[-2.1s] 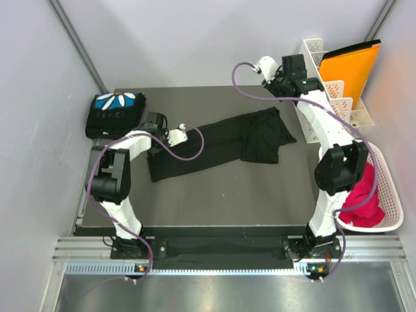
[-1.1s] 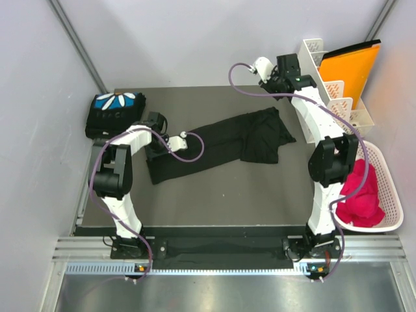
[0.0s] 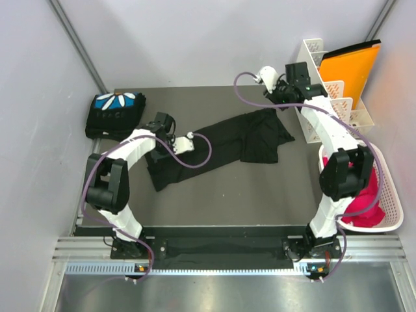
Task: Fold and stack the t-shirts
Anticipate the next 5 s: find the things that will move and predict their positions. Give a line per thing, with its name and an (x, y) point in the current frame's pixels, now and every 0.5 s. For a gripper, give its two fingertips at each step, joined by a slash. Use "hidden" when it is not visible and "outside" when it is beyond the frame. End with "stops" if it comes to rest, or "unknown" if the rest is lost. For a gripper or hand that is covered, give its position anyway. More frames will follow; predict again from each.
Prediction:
robot's left gripper: (160, 158)/(160, 158) (125, 115)/(137, 122) (103, 113)/(126, 116) (88, 116)/(113, 117) (88, 116)/(112, 117) (86, 112)/(111, 113) (85, 109)/(110, 110) stops
robot's right gripper: (275, 103)/(278, 100) (262, 159)/(263, 141) (222, 172)/(218, 154) (195, 187)/(190, 172) (185, 188)/(182, 180) (176, 186)/(174, 180) (174, 184)/(173, 183) (175, 185)/(175, 185) (190, 197)/(187, 191) (184, 190)/(179, 181) (174, 183)/(170, 175)

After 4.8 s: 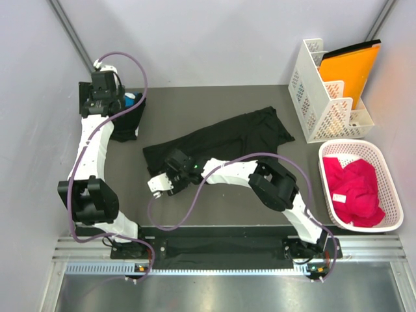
plain black t-shirt: (220, 145) (220, 145) (224, 151) (227, 160) (228, 166) stops
robot's left gripper: (86, 108)/(111, 109) (85, 106)/(111, 107) (84, 102)/(110, 103) (87, 89)/(113, 91) (114, 86)/(138, 92) (140, 94)/(160, 104) (180, 112)/(194, 118) (216, 118)/(225, 119) (226, 128)/(235, 129) (231, 129)/(239, 132) (234, 128)/(237, 129)
robot's right gripper: (176, 185)/(172, 175) (171, 180)/(171, 180) (186, 192)/(186, 192) (202, 207)/(202, 206) (220, 227)/(216, 219) (206, 203)/(200, 184) (256, 119)/(264, 102) (279, 115)/(291, 96) (280, 115)/(293, 96) (278, 110)/(291, 92) (278, 110)/(290, 94)

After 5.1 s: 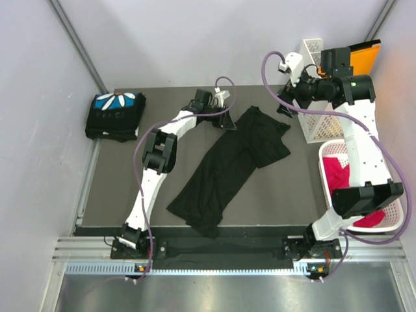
plain black t-shirt: (228, 168) (228, 166) (219, 152) (209, 145) stops
robot's left gripper: (234, 128)/(236, 129) (233, 126)/(233, 126) (211, 113)/(211, 113) (192, 111)/(192, 111) (183, 110)/(198, 108) (160, 105)/(177, 107) (115, 80)/(139, 87) (105, 85)/(130, 94) (103, 86)/(128, 95) (102, 85)/(127, 96) (101, 83)/(126, 94)
robot's right gripper: (278, 110)/(290, 94) (277, 110)/(288, 94) (276, 110)/(287, 95) (273, 112)/(283, 97) (267, 115)/(277, 98) (244, 146)/(246, 128) (219, 180)/(214, 162) (200, 207)/(193, 190) (203, 217)/(196, 200) (199, 211)/(193, 194) (196, 204)/(192, 189)

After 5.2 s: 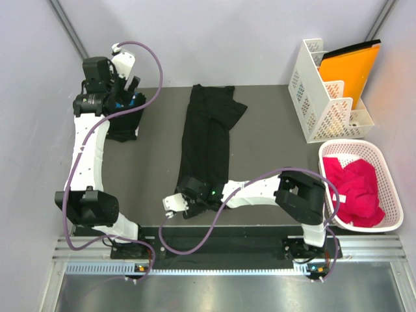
plain black t-shirt: (208, 144) (208, 144) (208, 145) (210, 147) (212, 152) (212, 155) (212, 155) (212, 154) (212, 145) (212, 142) (212, 141)
robot's left gripper: (100, 82)/(125, 93) (99, 79)/(124, 91) (93, 73)/(118, 85) (91, 72)/(116, 83) (88, 68)/(114, 79) (88, 68)/(115, 80) (88, 68)/(114, 80) (88, 69)/(114, 80) (90, 73)/(116, 84) (91, 76)/(117, 86) (93, 79)/(118, 89)
robot's right gripper: (197, 203)/(193, 188) (196, 201)/(194, 193) (196, 199)/(196, 199) (199, 204)/(199, 204) (207, 212)/(207, 212) (207, 212)/(207, 212) (208, 219)/(208, 218) (205, 197)/(205, 197) (208, 172)/(208, 172) (206, 160)/(206, 160) (203, 154)/(203, 154)

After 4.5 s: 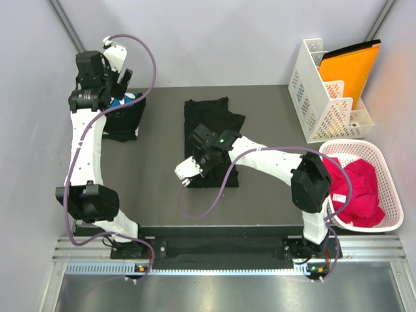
robot's left gripper: (91, 76)/(117, 86) (93, 79)/(118, 90) (94, 81)/(119, 91) (95, 82)/(120, 92) (96, 83)/(120, 93) (97, 84)/(121, 93) (113, 106)/(135, 118) (163, 151)/(176, 163) (164, 130)/(177, 145) (162, 123)/(176, 137) (162, 118)/(176, 132)
robot's right gripper: (206, 159)/(206, 159) (203, 153)/(203, 153) (204, 147)/(204, 147) (204, 144)/(204, 144) (204, 141)/(204, 140) (204, 137)/(198, 121) (220, 143)/(221, 127) (235, 161)/(236, 149) (224, 151)/(225, 141) (220, 158)/(220, 147) (219, 162)/(219, 153)

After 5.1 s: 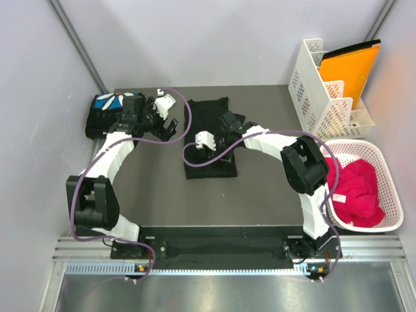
robot's left gripper: (162, 117)/(176, 132) (162, 118)/(176, 132) (162, 118)/(176, 133) (164, 119)/(177, 133) (165, 116)/(179, 131) (178, 119)/(189, 134) (197, 143)/(205, 159) (193, 139)/(204, 154) (197, 142)/(206, 158) (194, 149)/(203, 166) (197, 148)/(204, 163)
robot's right gripper: (218, 161)/(218, 153) (217, 154)/(217, 154) (222, 147)/(222, 147) (223, 136)/(223, 133) (227, 133)/(228, 126) (236, 129)/(239, 122) (278, 107)/(283, 100) (284, 106)/(290, 100) stops

